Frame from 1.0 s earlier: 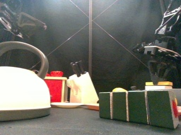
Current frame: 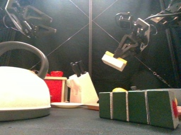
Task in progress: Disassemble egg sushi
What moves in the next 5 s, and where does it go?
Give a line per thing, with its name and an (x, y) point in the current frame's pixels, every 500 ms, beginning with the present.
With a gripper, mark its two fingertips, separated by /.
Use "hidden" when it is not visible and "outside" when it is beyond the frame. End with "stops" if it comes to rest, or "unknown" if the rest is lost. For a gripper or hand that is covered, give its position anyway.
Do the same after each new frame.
yellow egg topping: (116, 58) (108, 55) (102, 53) (102, 52) (101, 52) (101, 53) (101, 54) stops
white sushi rice block: (113, 63) (105, 60) (99, 58) (99, 57) (98, 57) (98, 58) (98, 59) stops
left gripper: (52, 20)/(56, 31) (68, 33)/(70, 45) (82, 45)/(82, 56) (89, 48)/(87, 59) (86, 43)/(86, 55) (88, 45)/(86, 57) (91, 47)/(88, 59) (95, 51)/(91, 61) (95, 52)/(92, 61) (95, 54)/(92, 61) (95, 56)/(92, 60)
right gripper: (115, 57)/(118, 58) (107, 55)/(110, 56) (101, 53)/(104, 55) (101, 52)/(104, 54) (100, 53)/(103, 54) (100, 53)/(102, 54) (100, 54)/(103, 55) stops

